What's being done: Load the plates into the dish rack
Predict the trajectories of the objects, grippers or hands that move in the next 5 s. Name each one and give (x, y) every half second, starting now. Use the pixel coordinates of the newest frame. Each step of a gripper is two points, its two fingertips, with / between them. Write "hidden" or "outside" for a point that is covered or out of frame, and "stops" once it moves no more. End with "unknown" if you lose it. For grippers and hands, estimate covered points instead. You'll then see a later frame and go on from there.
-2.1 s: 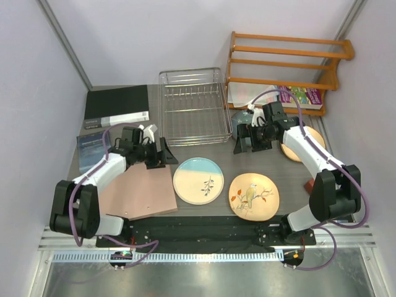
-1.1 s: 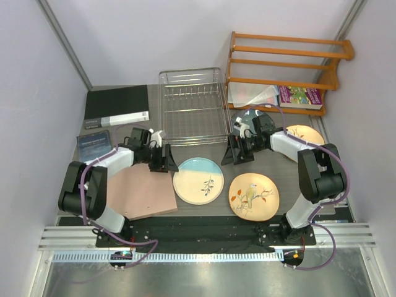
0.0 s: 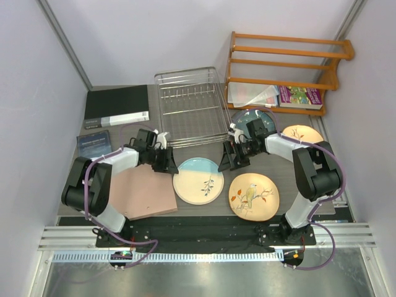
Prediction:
robot's left gripper: (172, 172)/(178, 172) (168, 172)/(180, 172) (164, 155)/(176, 156) (151, 144)/(164, 145) (148, 140)/(161, 142) (164, 167)/(174, 166) (174, 174)/(182, 173) (177, 176)/(178, 176) (177, 174)/(177, 174) (176, 169)/(177, 169) (175, 169)/(175, 169)
robot's right gripper: (219, 170)/(230, 169) (218, 171)/(229, 170) (218, 169)/(229, 168) (218, 169)/(229, 168) (217, 162)/(228, 159) (218, 168)/(229, 167) (216, 168)/(226, 168) (213, 169)/(222, 169) (213, 169)/(222, 169) (214, 171)/(219, 172) (215, 171)/(219, 171)

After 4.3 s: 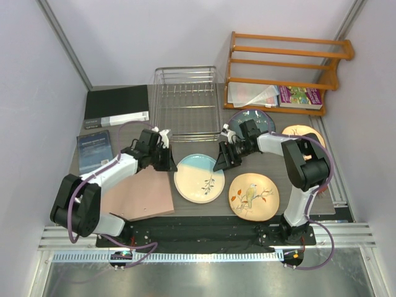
cream and light blue plate: (199, 178) (198, 178) (198, 177) (198, 176) (199, 176) (201, 174) (203, 121) (209, 79) (210, 73) stops
robot's left gripper: (177, 169)/(177, 169) (175, 170)/(175, 170) (175, 170)/(175, 170) (175, 170)/(175, 170) (177, 167)/(177, 167) (167, 152)/(175, 153) (130, 125)/(147, 126) (118, 127)/(138, 125) (121, 139)/(140, 136) (124, 141)/(143, 137) (125, 142)/(143, 138)
robot's right gripper: (214, 171)/(221, 170) (214, 172)/(219, 172) (215, 166)/(218, 166) (213, 168)/(216, 168) (209, 165)/(211, 165) (213, 166)/(215, 166) (214, 116)/(216, 115) (213, 63)/(216, 62) (210, 70)/(213, 69) (213, 66)/(216, 65) (215, 65)/(218, 64)

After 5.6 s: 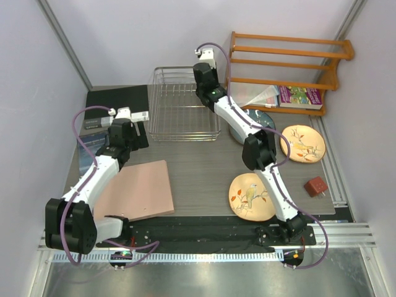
yellow plate with bird: (254, 197) (254, 197) (254, 197) (254, 197) (254, 197) (243, 198) (221, 185) (215, 182) (215, 180) (218, 178) (220, 173)
robot's left gripper: (126, 142)/(144, 139) (134, 139)/(153, 137) (191, 168)/(202, 176) (212, 179)/(222, 184) (229, 189)/(234, 192) (227, 184)/(228, 184) (201, 171)/(202, 171) (195, 170)/(195, 170) (196, 169)/(196, 169) (199, 172)/(199, 172) (197, 172)/(199, 172)
robot's right gripper: (212, 74)/(216, 73) (217, 71)/(228, 70) (249, 110)/(267, 109) (266, 133)/(285, 135) (266, 147)/(285, 149) (257, 153)/(279, 154) (234, 166)/(249, 165) (227, 175)/(237, 177) (224, 173)/(231, 178) (223, 167)/(227, 171) (226, 168)/(228, 169)

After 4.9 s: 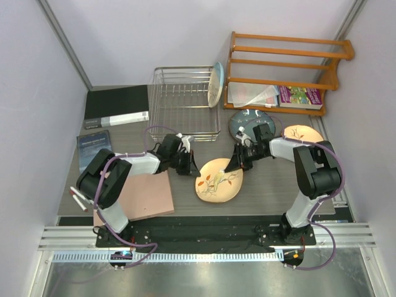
yellow plate with bird: (219, 180) (223, 150) (201, 94) hidden hidden hidden hidden hidden (209, 86) stops
robot's left gripper: (199, 174)/(199, 174) (166, 138)/(175, 140) (137, 126)/(148, 126) (137, 139)/(148, 139) (139, 144)/(150, 144) (139, 144)/(150, 143) (141, 145)/(151, 144) (142, 146)/(153, 145) (135, 126)/(151, 125) (143, 139)/(151, 137) (138, 143)/(150, 140)
robot's right gripper: (226, 171)/(228, 172) (228, 139)/(230, 138) (211, 66)/(215, 64) (205, 72)/(208, 71) (209, 59)/(213, 58) (213, 69)/(216, 69) (210, 74)/(213, 74) (209, 81)/(218, 79) (222, 78)/(242, 74) (259, 118)/(259, 118) (257, 140)/(264, 135)

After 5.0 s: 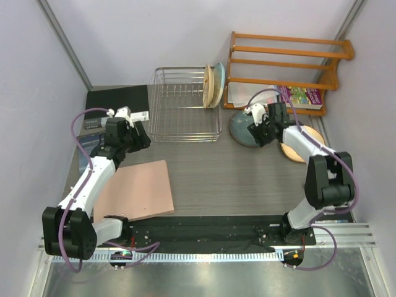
dark teal plate: (252, 128) (252, 128) (252, 128) (248, 148) (227, 163) (215, 171) (215, 171) (215, 171) (217, 171) stops
robot's left gripper: (137, 143)/(150, 140) (135, 144)/(148, 140) (132, 147)/(145, 143) (135, 153)/(147, 148) (141, 161)/(152, 156) (163, 175)/(174, 169) (181, 167)/(189, 164) (189, 171)/(193, 169) (196, 168)/(196, 168) (198, 170)/(199, 170) (199, 170)/(200, 170)
robot's right gripper: (257, 142)/(265, 135) (249, 158)/(254, 147) (252, 147)/(252, 145) (246, 166)/(246, 166) (223, 193)/(222, 192) (231, 202)/(227, 190) (233, 169)/(243, 155) (241, 163)/(249, 165) (234, 172)/(239, 176) (232, 167)/(235, 172) (229, 171)/(230, 172)

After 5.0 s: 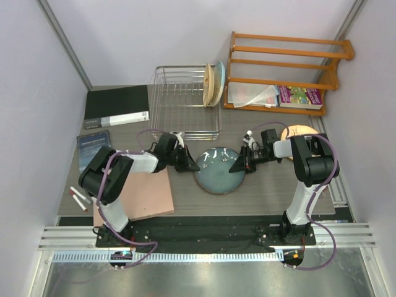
dark teal plate: (220, 171) (225, 150) (221, 114) (199, 80) (194, 68) (195, 77) (198, 80) (201, 83) stops
robot's left gripper: (199, 170)/(200, 170) (196, 176)/(204, 177) (148, 111)/(164, 113) (124, 128)/(143, 127) (127, 141)/(145, 139) (128, 142)/(146, 141) (129, 144)/(147, 142) (131, 145)/(149, 143) (133, 144)/(150, 143) (139, 144)/(155, 143) (157, 150)/(170, 151)
robot's right gripper: (229, 171)/(230, 172) (235, 169)/(236, 169) (234, 106)/(236, 105) (203, 77)/(205, 76) (202, 67)/(205, 66) (201, 76)/(203, 76) (204, 80)/(206, 80) (203, 88)/(205, 88) (197, 68)/(205, 68) (234, 105)/(248, 95) (288, 140)/(302, 134)

